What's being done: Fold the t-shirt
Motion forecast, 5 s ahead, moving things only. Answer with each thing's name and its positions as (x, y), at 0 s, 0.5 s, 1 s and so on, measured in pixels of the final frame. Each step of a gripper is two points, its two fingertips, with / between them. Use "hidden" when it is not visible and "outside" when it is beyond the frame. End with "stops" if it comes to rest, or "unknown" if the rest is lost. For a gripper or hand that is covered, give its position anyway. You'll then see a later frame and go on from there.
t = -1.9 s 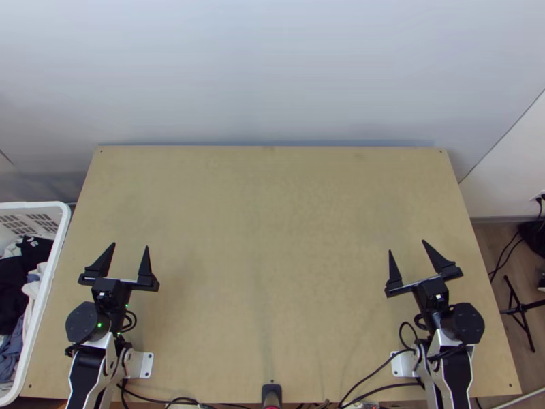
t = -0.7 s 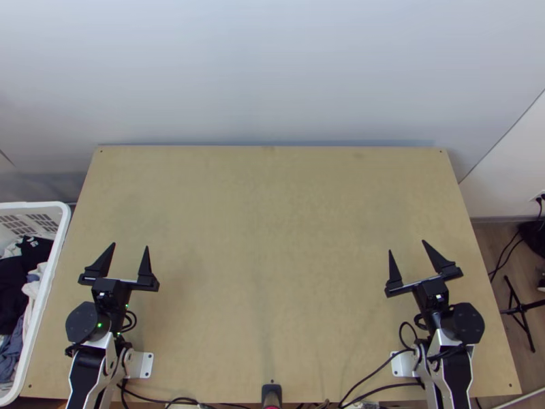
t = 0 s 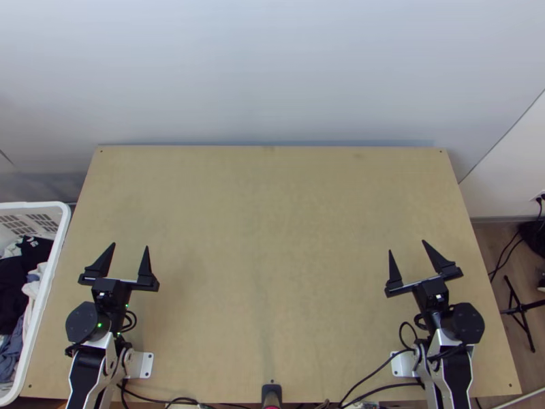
robot's left gripper: (121, 246)/(154, 250) (121, 246)/(154, 250) (122, 246)/(155, 250) (123, 246)/(155, 250) (123, 246)/(155, 250) (123, 246)/(156, 250) (131, 246)/(162, 253) (141, 243)/(172, 254) (105, 218)/(138, 220) (22, 248)/(56, 240) outside/(11, 267)
robot's right gripper: (387, 250)/(422, 239) (387, 250)/(422, 239) (387, 250)/(422, 239) (387, 250)/(422, 239) (386, 251)/(422, 239) (383, 251)/(418, 240) (373, 255)/(406, 242) (386, 247)/(419, 238) (392, 226)/(430, 217) (393, 193)/(430, 192) (393, 193)/(430, 191)

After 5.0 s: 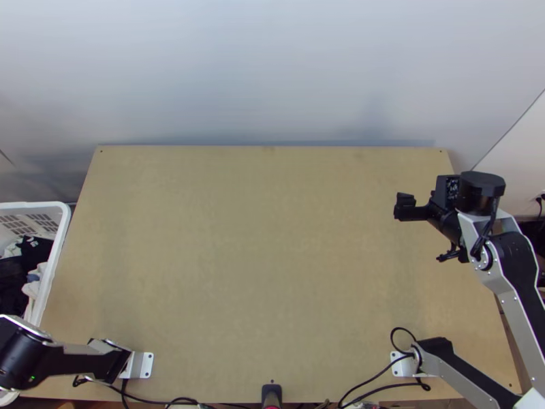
black t-shirt: (9, 291) (9, 291) (9, 291) (9, 291) (9, 291) (9, 290) (9, 289) (67, 247) (155, 215) (250, 219) (272, 240)
robot's left gripper: outside/(11, 267) outside outside outside outside outside outside (50, 179)/(50, 179) (179, 113)/(179, 113) (330, 178)/(339, 196) (290, 172)/(310, 209)
robot's right gripper: (393, 193)/(430, 191) (391, 190)/(428, 188) (383, 189)/(419, 188) (378, 193)/(414, 189) (380, 196)/(416, 192) (378, 196)/(414, 192) (380, 197)/(416, 193) (392, 210)/(428, 208) (411, 231)/(448, 233) (430, 250)/(468, 255) (423, 248)/(462, 250)

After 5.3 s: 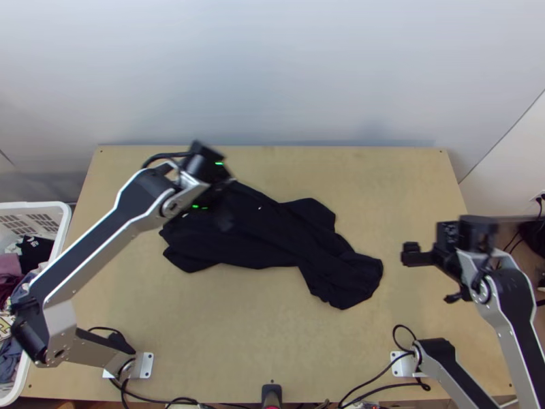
black t-shirt: (272, 240) (272, 240) (272, 240) (251, 234) (216, 225) (181, 215) (203, 220) (239, 228) (268, 234) stops
robot's left gripper: (210, 181)/(231, 208) (146, 208)/(167, 226) (147, 226)/(167, 239) (161, 230)/(176, 237) (179, 231)/(179, 231) (90, 172)/(90, 172) (157, 139)/(157, 139) (323, 173)/(333, 192) (336, 198)/(353, 231) (226, 193)/(245, 216) (183, 208)/(204, 228)
robot's right gripper: (402, 243)/(438, 239) (365, 244)/(397, 230) (360, 243)/(391, 229) (367, 244)/(397, 231) (378, 244)/(410, 233) (399, 237)/(434, 231) (408, 243)/(444, 240) (444, 259)/(483, 265) (441, 262)/(479, 268) (391, 257)/(422, 249) (357, 264)/(377, 253)

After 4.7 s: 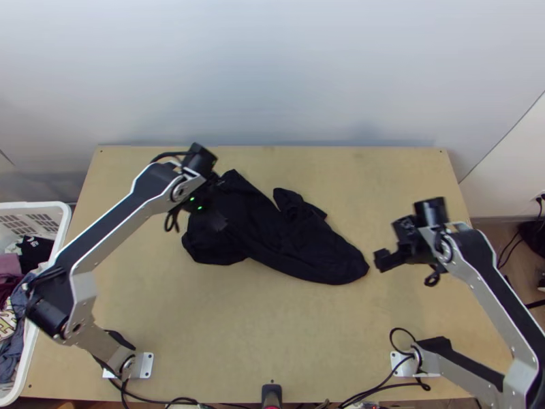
black t-shirt: (268, 234) (268, 234) (268, 234) (268, 234) (269, 234) (271, 230) (285, 222) (307, 228) (304, 227) (301, 225) (298, 223)
robot's left gripper: (203, 201)/(223, 222) (174, 210)/(196, 229) (165, 217)/(189, 235) (162, 223)/(185, 240) (162, 226)/(183, 246) (177, 232)/(195, 255) (195, 232)/(208, 258) (208, 229)/(221, 255) (230, 242)/(240, 265) (231, 240)/(231, 240) (212, 205)/(212, 205)
robot's right gripper: (374, 258)/(400, 248) (350, 263)/(369, 252) (341, 254)/(354, 246) (342, 254)/(353, 248) (347, 247)/(347, 247) (354, 227)/(354, 227) (408, 208)/(408, 208) (434, 227)/(434, 227) (434, 230)/(434, 230) (436, 227)/(436, 227) (410, 213)/(410, 213)

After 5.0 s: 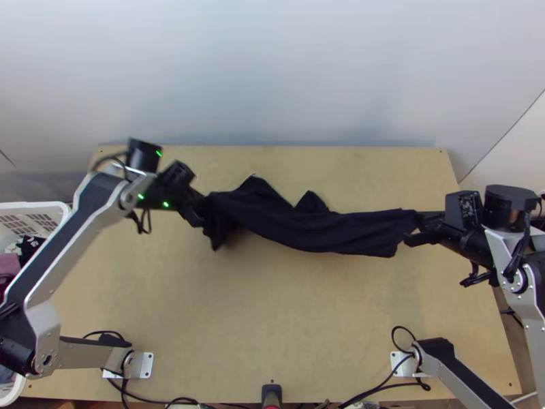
black t-shirt: (298, 223) (298, 234) (304, 239) (312, 242) (312, 241) (317, 239) (307, 240) (299, 244) (294, 258) (294, 256) (293, 246)
robot's left gripper: (212, 205)/(212, 205) (221, 214)/(222, 217) (206, 227)/(216, 252) (204, 239)/(214, 267) (213, 245)/(223, 269) (221, 247)/(221, 247) (175, 191)/(175, 191) (197, 246)/(198, 246) (194, 283)/(199, 310) (207, 267)/(213, 295) (208, 286)/(208, 289)
robot's right gripper: (410, 213)/(410, 213) (414, 225)/(414, 225) (449, 235)/(449, 235) (447, 236)/(447, 236) (447, 233)/(447, 233) (451, 229)/(451, 229) (464, 210)/(464, 210) (421, 242)/(421, 242) (415, 272)/(415, 272) stops

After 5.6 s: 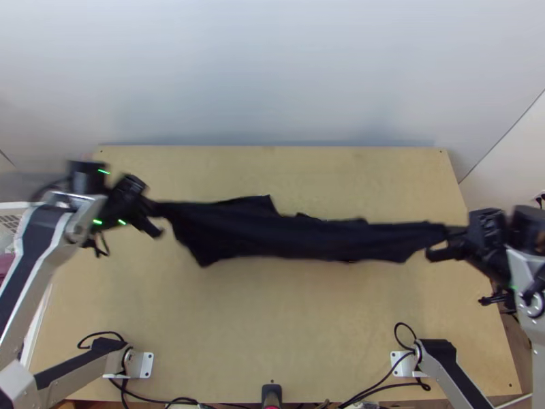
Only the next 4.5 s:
black t-shirt: (291, 234) (294, 239) (269, 281) stops
robot's left gripper: (158, 205)/(158, 205) (141, 207)/(141, 207) (162, 306)/(165, 320) (171, 265)/(180, 296) (204, 240)/(212, 268) (215, 227)/(221, 254) (236, 188)/(238, 214) (236, 184)/(238, 209) (231, 196)/(234, 219) (230, 204)/(234, 225)
robot's right gripper: (441, 225)/(441, 225) (440, 235)/(440, 235) (399, 297)/(399, 297) (395, 301)/(395, 301) (395, 295)/(395, 295) stops

